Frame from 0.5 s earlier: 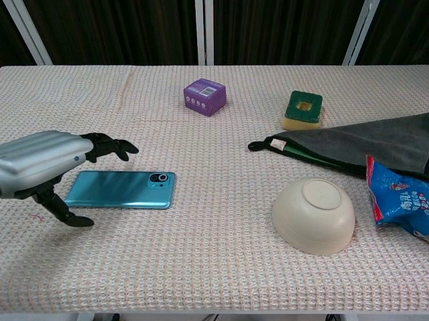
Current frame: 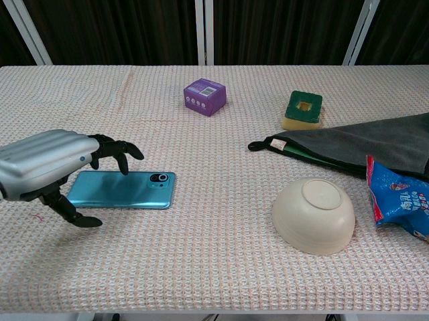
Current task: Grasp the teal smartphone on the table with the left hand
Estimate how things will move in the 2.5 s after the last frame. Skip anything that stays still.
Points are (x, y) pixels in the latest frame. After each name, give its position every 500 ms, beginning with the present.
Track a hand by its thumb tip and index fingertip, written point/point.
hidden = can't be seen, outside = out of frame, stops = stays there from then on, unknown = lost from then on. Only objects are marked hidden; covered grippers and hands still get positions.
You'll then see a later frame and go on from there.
teal smartphone: (121, 189) (122, 189) (122, 186) (120, 170) (113, 167) (117, 173)
left robot hand: (101, 223)/(143, 158) (105, 215)/(142, 159) (110, 203)/(141, 165) (113, 171)/(133, 159) (105, 160)/(137, 145) (91, 94)/(119, 46)

